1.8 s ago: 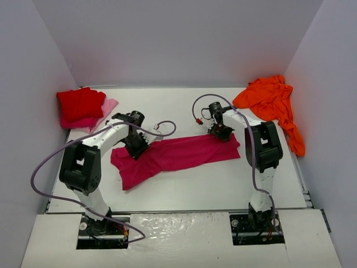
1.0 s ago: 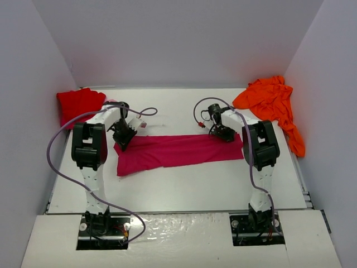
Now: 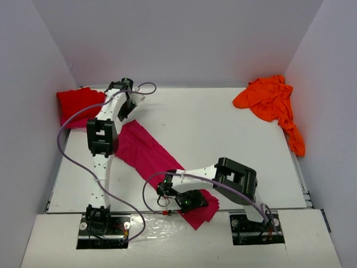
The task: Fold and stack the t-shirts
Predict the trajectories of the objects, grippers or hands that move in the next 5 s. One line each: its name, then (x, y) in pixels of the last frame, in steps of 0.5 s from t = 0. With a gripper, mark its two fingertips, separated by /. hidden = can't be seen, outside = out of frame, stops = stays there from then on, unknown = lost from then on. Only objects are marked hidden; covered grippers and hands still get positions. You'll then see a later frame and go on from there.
magenta t-shirt: (160, 169) (161, 168) (161, 167) (161, 167) (161, 157) (171, 152) (177, 151) stops
left gripper: (120, 121)/(122, 120) (112, 119)/(115, 119) (114, 156)/(117, 155) (119, 158)/(121, 157) (131, 130)/(134, 130) (159, 123)/(161, 123) (159, 128)/(162, 129) (144, 136)/(146, 137) (147, 152)/(149, 153) (161, 162)/(163, 164) (166, 168)/(168, 169)
right gripper: (206, 205)/(206, 203) (191, 151)/(192, 148) (200, 137)/(201, 134) (210, 132)/(211, 130) (216, 132)/(217, 129) (213, 133)/(215, 131) (211, 125)/(212, 122) (210, 109)/(211, 107) (210, 113)/(212, 111) (202, 117)/(205, 115) (194, 119)/(197, 117)

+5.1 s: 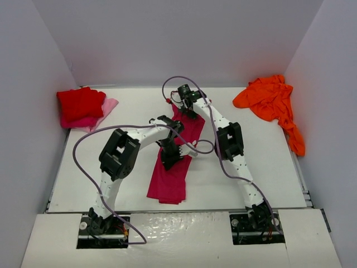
magenta t-shirt: (178, 150) (180, 148) (181, 143) (181, 143) (181, 143) (181, 144) (180, 154) (181, 149) (182, 145) (182, 143) (182, 141)
left gripper: (166, 169)/(168, 170) (167, 171)/(169, 171) (174, 160)/(191, 152) (169, 163)/(189, 158) (156, 193)/(178, 194) (160, 191)/(173, 193) (159, 200)/(162, 201) (163, 174)/(165, 175) (172, 157)/(175, 158) (172, 151)/(177, 152) (171, 149)/(186, 146)
right gripper: (194, 119)/(196, 117) (190, 113)/(193, 112) (201, 100)/(214, 90) (217, 92)/(238, 77) (236, 91)/(268, 72) (239, 95)/(272, 76) (238, 97)/(272, 79) (237, 97)/(271, 80) (237, 105)/(265, 92) (240, 125)/(248, 120) (233, 129)/(243, 123)

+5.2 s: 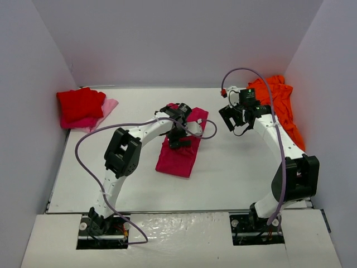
magenta t-shirt: (182, 141) (182, 141) (182, 141) (182, 140) (182, 140) (182, 140) (182, 140) (181, 146) (178, 159) (178, 165) (179, 161)
left gripper: (171, 147)/(190, 143) (166, 134)/(183, 126) (150, 150)/(152, 150) (148, 150)/(151, 151) (149, 157)/(156, 158) (154, 179)/(176, 179) (163, 178)/(184, 178) (167, 180)/(179, 181) (165, 177)/(168, 178) (170, 164)/(173, 165) (175, 153)/(178, 154)
right gripper: (231, 131)/(241, 125) (226, 130)/(236, 125) (204, 125)/(211, 126) (198, 138)/(202, 138) (200, 141)/(205, 138) (221, 124)/(230, 118) (233, 126)/(242, 120) (235, 130)/(244, 124) (235, 133)/(244, 127) (236, 135)/(245, 130) (237, 137)/(246, 132)

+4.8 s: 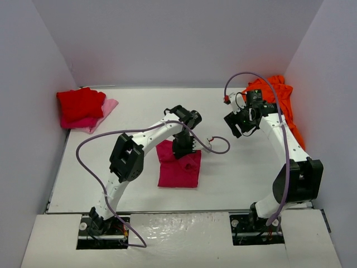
magenta t-shirt: (179, 165) (179, 157) (179, 154) (178, 153) (183, 154) (188, 156) (190, 157) (189, 156) (128, 109) (93, 98) (82, 100)
left gripper: (176, 157)/(178, 158) (174, 149)/(177, 149) (167, 128)/(183, 119) (155, 140)/(168, 143) (157, 147)/(169, 151) (163, 152)/(174, 152) (168, 154)/(176, 153) (170, 153)/(173, 153) (119, 107)/(122, 107) (83, 95)/(86, 95) (61, 104)/(69, 104)
right gripper: (237, 137)/(246, 132) (237, 137)/(245, 132) (236, 137)/(245, 131) (239, 136)/(248, 131) (237, 140)/(247, 134) (234, 144)/(244, 139) (230, 148)/(241, 142) (225, 150)/(236, 145) (227, 151)/(238, 146) (229, 154)/(240, 149) (229, 154)/(239, 149)

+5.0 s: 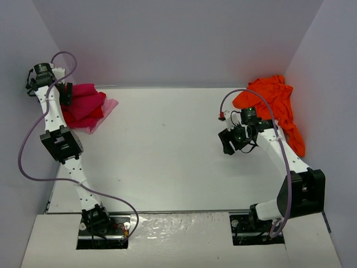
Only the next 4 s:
left gripper: (61, 104)/(69, 104) (64, 96)/(75, 95) (64, 89)/(76, 87) (69, 89)/(80, 87) (79, 94)/(89, 93) (84, 98)/(90, 98) (82, 95)/(85, 95) (83, 99)/(86, 98) (83, 99)/(85, 98)

